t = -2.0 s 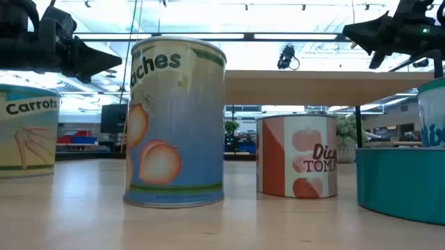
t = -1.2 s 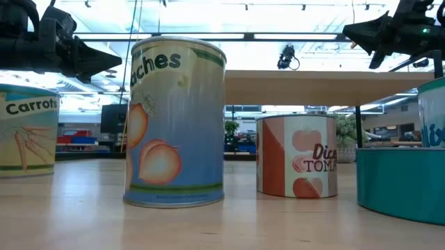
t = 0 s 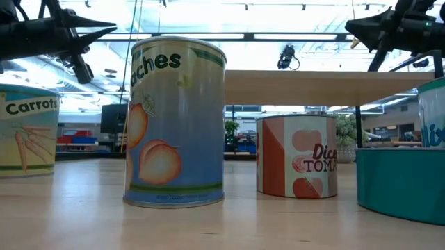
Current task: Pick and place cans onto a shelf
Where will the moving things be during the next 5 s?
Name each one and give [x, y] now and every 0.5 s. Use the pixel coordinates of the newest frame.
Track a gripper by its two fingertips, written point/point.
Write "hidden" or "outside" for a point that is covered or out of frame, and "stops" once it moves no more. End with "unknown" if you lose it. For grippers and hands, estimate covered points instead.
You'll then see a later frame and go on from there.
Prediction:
yellow carrots can: [17, 131] [17, 131] [17, 131] [17, 131] [17, 131] [17, 131] [17, 131] [17, 131] [17, 131] [24, 131] [31, 131]
robot's left gripper: [116, 27]/[115, 24] [114, 16]/[113, 13] [110, 19]/[107, 4] [100, 32]/[97, 8] [76, 52]/outside [47, 28]/outside [21, 70]/outside [10, 92]/outside [20, 105]/outside [32, 124]/outside [53, 124]/[35, 117]
robot's right gripper: [346, 24]/[345, 27] [347, 25]/[346, 28] [341, 14]/[341, 14] [328, 15]/[328, 15] [322, 14]/[322, 14] [313, 20]/[313, 21] [310, 19]/[310, 19] stops

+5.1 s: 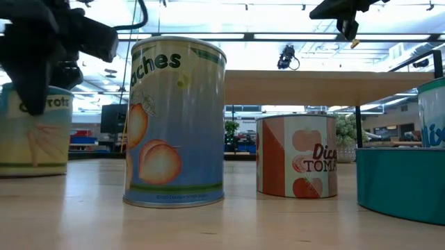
yellow carrots can: [32, 131] [96, 83] hidden hidden [208, 55] [209, 60] [211, 66] stops
robot's left gripper: [57, 123]/[41, 115] [111, 80]/[103, 71] [160, 55]/[161, 51] [210, 48]/[210, 37] [217, 59]/[213, 46] [213, 70]/[208, 58] [217, 69]/[211, 56] [223, 54]/[219, 41] [206, 26]/[203, 1] [146, 4]/outside [86, 21]/outside
robot's right gripper: [309, 16]/[309, 17] [309, 15]/[309, 16] [308, 13]/[308, 14] [307, 13]/[307, 13] [308, 12]/[308, 12] [307, 13]/[307, 13] [306, 12]/[306, 12] [306, 12]/[306, 12] [309, 12]/[309, 12] [308, 12]/[308, 13] [272, 26]/[272, 26]

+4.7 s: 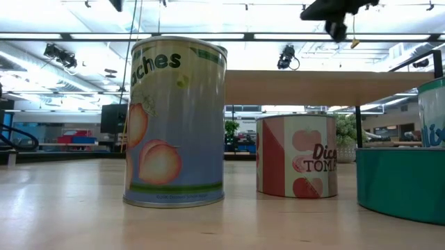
robot's left gripper: [117, 12]/outside [78, 21]/outside [62, 30]/outside [57, 28]/outside [43, 25]/outside outside [14, 50]/outside outside outside outside outside
robot's right gripper: [299, 17]/[299, 18] [257, 32]/[257, 33] [238, 72]/[238, 72] [227, 80]/[227, 80] [230, 73]/[230, 73] [246, 29]/[246, 29] [247, 24]/[247, 24] [249, 14]/[249, 15] stops

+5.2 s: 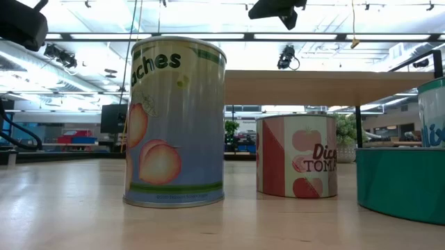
tall blue and yellow peas can: hidden hidden hidden [168, 3] [202, 19] [196, 37] [193, 45] stops
robot's left gripper: outside [6, 93]/outside [96, 21]/outside outside [203, 21]/outside [207, 45]/[191, 33] [200, 49]/[186, 37] [200, 49]/[182, 34] [204, 30]/[188, 18] outside outside
robot's right gripper: [250, 15]/[250, 16] [250, 15]/[250, 16] [264, 24]/[264, 24] [281, 20]/[281, 20] stops

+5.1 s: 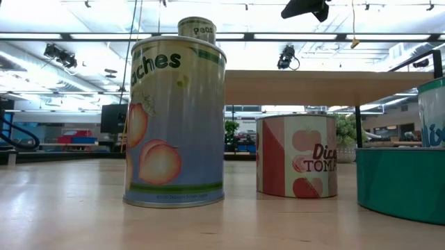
blue and yellow peaches can: [176, 122] [176, 122] [176, 122] [176, 122] [176, 122] [176, 122] [180, 122] [185, 122] [189, 122] [191, 122] [196, 118]
robot's left gripper: outside outside outside [56, 2]/outside [63, 12]/outside [73, 16]/outside stops
robot's right gripper: [282, 15]/[282, 15] outside outside outside outside/[186, 8] outside/[170, 26] [135, 3]/[164, 51] [122, 26]/[157, 74] [163, 63]/[181, 90] [166, 72]/[191, 101] [171, 102]/[190, 120]

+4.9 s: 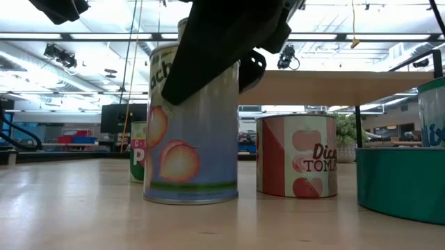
blue and yellow peaches can: [193, 122] [215, 94] [237, 65] [259, 36] [249, 55] [249, 61] [249, 63] [248, 64] [245, 64] [242, 65] [235, 65]
robot's left gripper: [74, 18]/outside [69, 13]/outside [85, 15]/outside [131, 33]/[129, 15] [139, 41]/[140, 25] [139, 42]/[141, 26] [138, 41]/[139, 25] [136, 43]/[137, 27] [132, 43]/[131, 26] stops
robot's right gripper: [172, 102]/[191, 120] outside/[203, 36] outside/[245, 3] [267, 28]/[246, 39] [254, 54]/[236, 60] [254, 55]/[236, 61] [252, 59]/[232, 67] [241, 32]/[225, 43] [276, 41]/[264, 52] [266, 72]/[260, 78] [255, 74]/[253, 78]

